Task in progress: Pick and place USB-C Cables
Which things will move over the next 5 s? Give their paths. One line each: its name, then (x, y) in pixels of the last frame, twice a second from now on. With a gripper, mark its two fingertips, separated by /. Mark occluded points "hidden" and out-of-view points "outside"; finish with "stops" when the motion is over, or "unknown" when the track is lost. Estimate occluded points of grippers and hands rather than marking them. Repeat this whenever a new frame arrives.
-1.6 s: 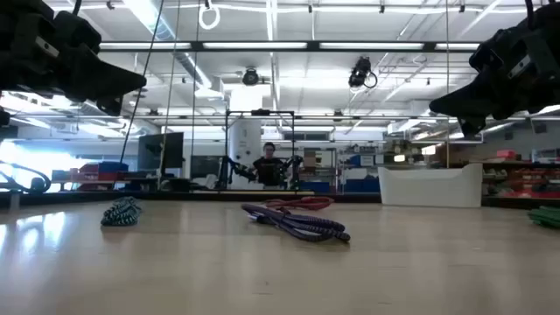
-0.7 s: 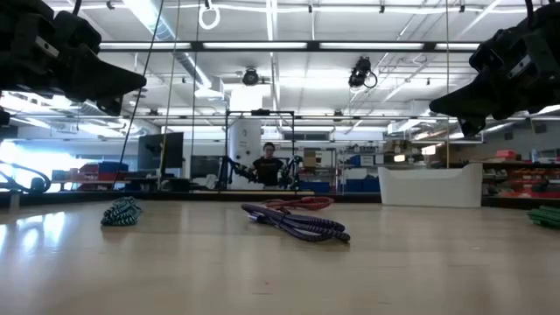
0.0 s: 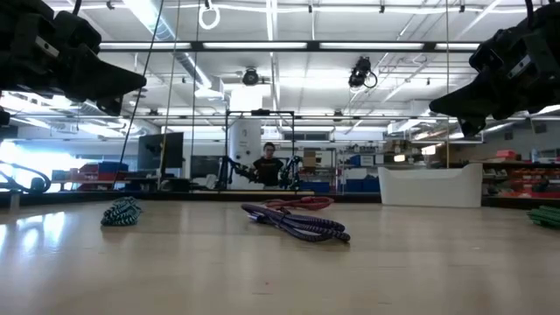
robot's left gripper: (144, 82)/(142, 81) (144, 82)/(142, 81) (144, 82)/(142, 81) (144, 82)/(142, 81) (144, 83)/(143, 80) (144, 83)/(143, 80) (145, 78)/(143, 74) (144, 74)/(142, 70) (143, 79)/(141, 75) (143, 81)/(141, 78) (144, 37)/(142, 34)
robot's right gripper: (430, 109)/(429, 110) (430, 109)/(429, 110) (430, 109)/(429, 110) (430, 109)/(429, 110) (430, 109)/(429, 110) (425, 63)/(424, 64) (431, 15)/(430, 19) (377, 23)/(372, 37) (315, 108)/(320, 112) (317, 186)/(324, 185) (319, 192)/(326, 189)

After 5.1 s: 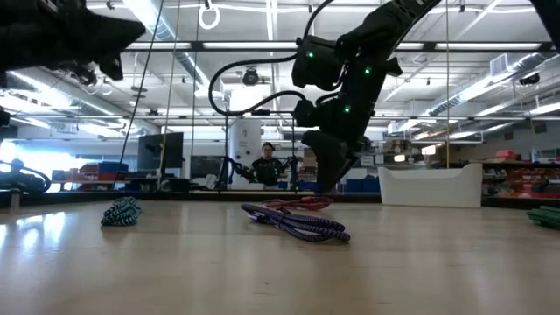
red braided cable: (298, 204) (298, 204) (298, 204) (298, 204) (298, 204) (301, 203) (329, 177) (394, 137) (433, 134) hidden hidden
robot's left gripper: (143, 27)/(141, 24) (151, 48)/(150, 45) (159, 73)/(156, 64) (162, 85)/(161, 79) (161, 98)/(160, 91) stops
robot's right gripper: (319, 192)/(327, 189) (311, 191)/(321, 189) (309, 197)/(326, 193) (298, 192)/(313, 192) (301, 216)/(316, 214) (308, 210)/(313, 209) (333, 174)/(334, 174) (419, 131)/(420, 130) (447, 141)/(447, 140) (443, 151)/(443, 150) (455, 163)/(453, 159)

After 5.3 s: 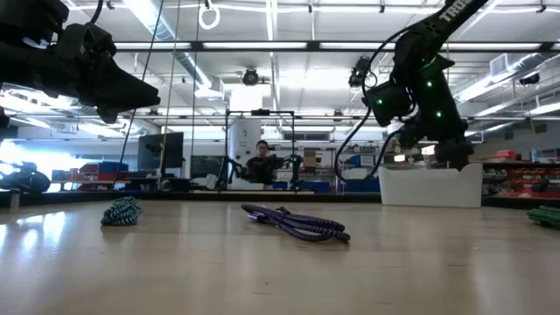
green braided cable: (547, 217) (547, 217) (547, 217) (547, 217) (546, 217) (540, 218) (525, 204) (438, 125) (421, 130) (417, 140) (422, 153)
robot's left gripper: (159, 100)/(157, 92) (159, 98)/(157, 91) (162, 58)/(158, 48) (155, 12)/(152, 5) (154, 1)/outside (154, 3)/outside (158, 19)/(154, 12) (161, 45)/(157, 36) (157, 64)/(151, 54) (149, 78)/(142, 66) (143, 74)/(134, 61)
robot's right gripper: (463, 170)/(460, 162) (437, 150)/(443, 143) (472, 135)/(493, 137) (527, 170)/outside outside outside (558, 206)/outside (430, 125)/(430, 124) (414, 129)/(414, 128) (422, 145)/(422, 145) (422, 163)/(422, 162)

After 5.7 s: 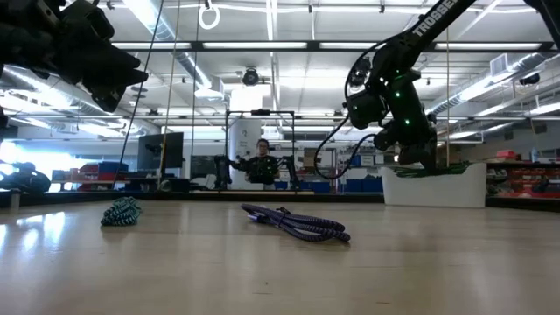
robot's left gripper: (146, 77)/(139, 64) (146, 77)/(139, 64) (148, 74)/(141, 62) (153, 55)/(145, 44) (161, 56)/(156, 46) (159, 24)/(152, 13) outside outside outside outside outside
robot's right gripper: (433, 171)/(433, 171) (429, 175)/(430, 170) (420, 157)/(421, 151) (351, 130)/(357, 134) (335, 79)/(344, 94) (430, 56)/(444, 79) outside outside outside outside outside

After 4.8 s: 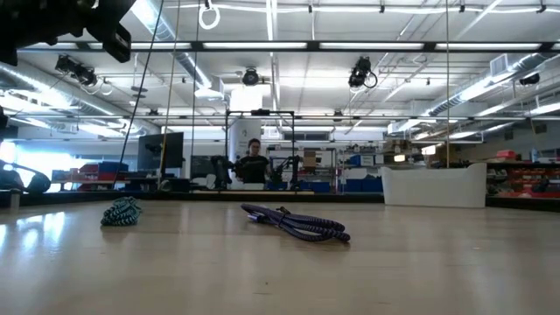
black cable: hidden hidden (543, 192) (484, 178) (437, 147) (427, 146) (427, 153) (428, 157) (432, 161) hidden hidden
robot's left gripper: outside (143, 14)/outside (139, 14)/outside (138, 22)/(125, 2) (137, 27)/(124, 7) (151, 37)/(141, 25) (159, 31)/(152, 22) (158, 17)/(151, 9) (158, 17)/(151, 8) (158, 20)/(152, 12) (180, 20)/(173, 11)
robot's right gripper: outside outside outside (480, 191)/(480, 190) (416, 146)/(417, 145) (413, 151)/(414, 150) (420, 156)/(420, 156) (420, 161)/(420, 160) (421, 165)/(422, 163) (419, 163)/(421, 160) (369, 128)/(374, 128)

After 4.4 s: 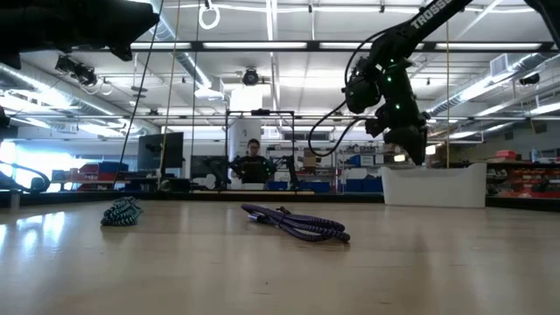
teal braided cable: (122, 213) (122, 213) (122, 213) (122, 213) (122, 213) (122, 212) (122, 211) (122, 211) (123, 211) (131, 210) (171, 165)
robot's left gripper: (158, 17)/(151, 9) (172, 17)/(165, 10) (196, 41)/(189, 35) (157, 90)/(143, 87) (148, 145)/(123, 148) (140, 187)/(106, 193) (147, 197)/(118, 206) (148, 185)/(119, 193) (154, 196)/(123, 203) (150, 211)/(124, 216) (167, 192)/(163, 194)
robot's right gripper: (420, 165)/(422, 161) (384, 138)/(388, 136) (314, 82)/(319, 84) (296, 59)/(301, 61) (298, 56)/(303, 61) (311, 51)/(314, 56) (311, 50)/(314, 55) (311, 50)/(315, 55) (311, 50)/(315, 55) (311, 49)/(315, 55) (324, 61)/(327, 65)

